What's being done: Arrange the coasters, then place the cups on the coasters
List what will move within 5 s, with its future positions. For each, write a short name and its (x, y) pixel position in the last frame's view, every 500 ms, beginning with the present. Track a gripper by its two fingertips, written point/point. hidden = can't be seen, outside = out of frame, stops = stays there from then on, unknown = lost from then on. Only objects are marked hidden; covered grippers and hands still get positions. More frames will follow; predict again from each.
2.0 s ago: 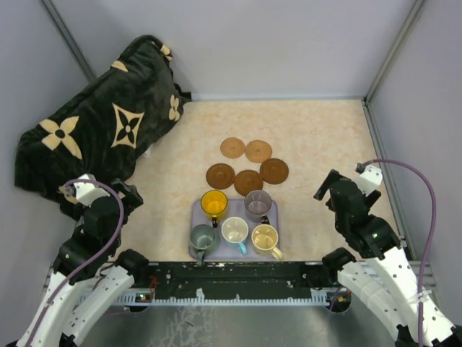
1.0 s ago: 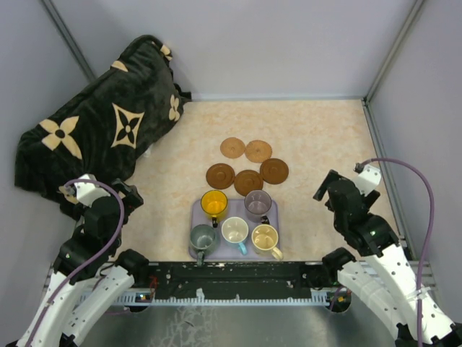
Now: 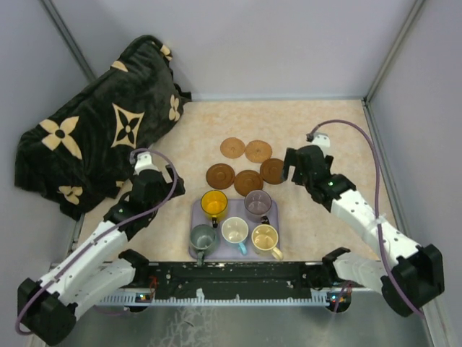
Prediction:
light woven coaster: (232, 147) (232, 147) (232, 147) (232, 147) (231, 147) (208, 147) (194, 154) (191, 158) hidden hidden (190, 155)
dark wooden coaster: (248, 183) (248, 183) (248, 183) (248, 183) (248, 183) (267, 172) (289, 164) stops
dark wooden coaster: (274, 171) (274, 171) (274, 171) (274, 171) (274, 171) (294, 165) (316, 160) stops
robot's left gripper: (158, 187)/(181, 180) (182, 166)/(201, 163) (212, 143)/(212, 143) (231, 141)/(231, 141) (234, 150)/(235, 150) (207, 149)/(208, 149) (194, 157)/(195, 157) (191, 143)/(194, 142) (212, 165)/(220, 166) (212, 175)/(226, 178) (209, 174)/(221, 176)
robot's right gripper: (285, 169)/(311, 174) (259, 162)/(267, 162) (248, 174)/(248, 174) (246, 180)/(247, 180) (249, 180)/(249, 180) (269, 170)/(269, 170) (294, 162)/(294, 163) (292, 152)/(296, 153) (293, 149)/(307, 154) (297, 149)/(312, 154) (298, 147)/(314, 153)

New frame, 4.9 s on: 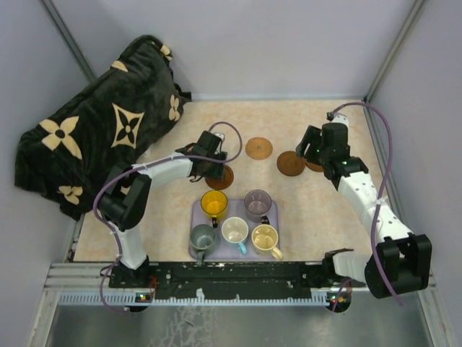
light woven coaster: (258, 148) (258, 148) (258, 148) (258, 148) (258, 148) (258, 148) (258, 148) (258, 148) (254, 150) (248, 152) (248, 153)
dark wooden coaster: (219, 176) (216, 175) (211, 161) (209, 157) (209, 157) (209, 157) (209, 157) (209, 157) (209, 157) (211, 156) (214, 153)
robot's left gripper: (209, 174)/(221, 177) (212, 165)/(222, 167) (208, 151)/(218, 152) (212, 139)/(223, 140) (194, 132)/(206, 133) (180, 144)/(193, 143) (194, 153)/(197, 152) (205, 161)/(207, 161) (211, 159)/(214, 159) (216, 154)/(220, 154) (219, 151)/(222, 150)
robot's right gripper: (298, 148)/(314, 153) (298, 147)/(314, 153) (296, 149)/(313, 155) (295, 147)/(312, 153) (278, 143)/(295, 146) (259, 140)/(274, 139) (257, 145)/(269, 144) (260, 148)/(266, 147) (256, 151)/(261, 150) (249, 154)/(255, 152) (249, 154)/(255, 153)

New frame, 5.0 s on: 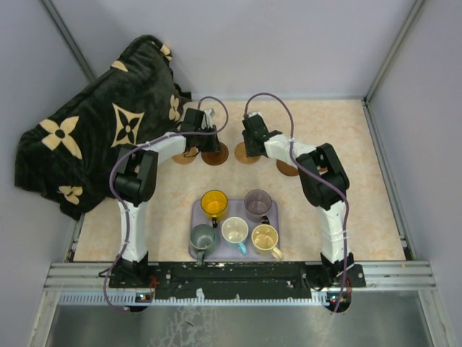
dark wooden coaster: (291, 163) (291, 163) (291, 163) (291, 163) (291, 163) (290, 163) (287, 158) (284, 154) stops
robot's left gripper: (219, 150)/(222, 150) (219, 150)/(222, 150) (219, 145)/(223, 145) (213, 141)/(219, 141) (207, 154)/(213, 155) (206, 158)/(213, 159) stops
robot's right gripper: (249, 154)/(255, 153) (249, 155)/(255, 154) (248, 142)/(256, 140) (276, 160)/(284, 159) (277, 164)/(288, 164) (277, 164)/(286, 164) (274, 159)/(282, 159) (270, 154)/(278, 153) (268, 153)/(277, 152) (269, 152)/(280, 151) (297, 150)/(309, 152)

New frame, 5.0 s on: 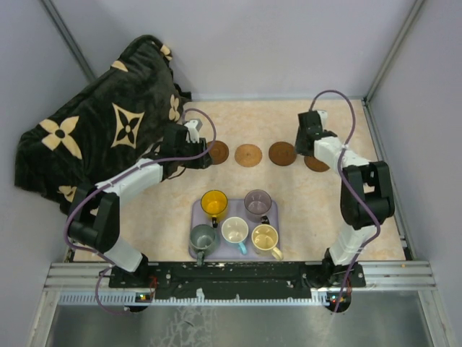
robot's left gripper: (206, 161)/(214, 162) (206, 162)/(214, 162) (207, 162)/(214, 162) (206, 162)/(214, 163) (206, 164)/(214, 165) (206, 165)/(213, 165) (204, 162)/(211, 163) (192, 152)/(201, 152) (154, 161)/(175, 158) (132, 179)/(158, 170) (131, 187)/(156, 176)
robot's right gripper: (301, 151)/(312, 153) (318, 159)/(323, 160) (319, 163)/(322, 164) (317, 157)/(320, 158) (316, 152)/(319, 153) (315, 151)/(319, 152) (315, 149)/(320, 151) (320, 139)/(333, 143) (316, 148)/(341, 157) (330, 157)/(356, 169) (330, 159)/(356, 171)

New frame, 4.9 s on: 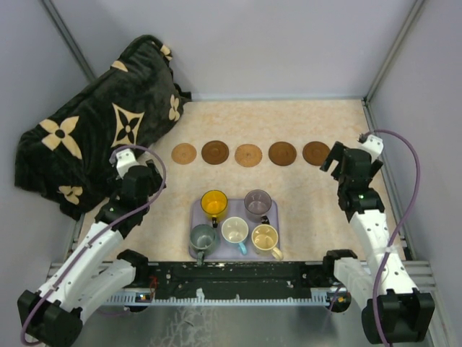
purple mug: (258, 206) (258, 206) (258, 206) (258, 206) (258, 206) (258, 206) (258, 206) (258, 205) (258, 203) hidden (317, 144)
robot's left gripper: (131, 186)/(156, 175) (137, 191)/(161, 181) (154, 194)/(178, 189) (158, 198)/(181, 193) (157, 199)/(180, 194) (155, 199)/(179, 194) (154, 199)/(178, 194) stops
robot's right gripper: (331, 159)/(357, 171) (323, 168)/(349, 177) (292, 187)/(314, 187) (266, 211)/(285, 208) (258, 218)/(273, 215) (257, 220)/(271, 217) (259, 219)/(272, 217) (262, 218)/(266, 217) (264, 215)/(268, 214) (272, 188)/(275, 187) (309, 162)/(313, 162)

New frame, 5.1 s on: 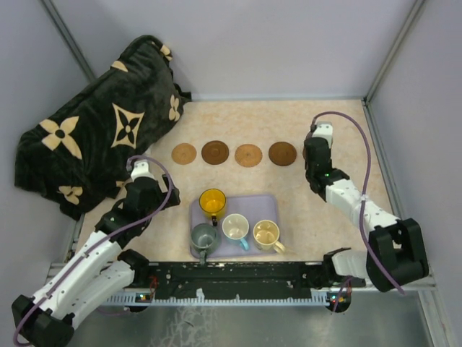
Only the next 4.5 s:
robot's right gripper: (316, 157)/(319, 157) (322, 147)/(326, 147) (323, 149)/(327, 149) (323, 154)/(326, 154) (322, 154)/(326, 154) (321, 155)/(324, 155) (321, 155)/(324, 155) (318, 154)/(324, 154) (314, 151)/(328, 151) (314, 142)/(328, 144)

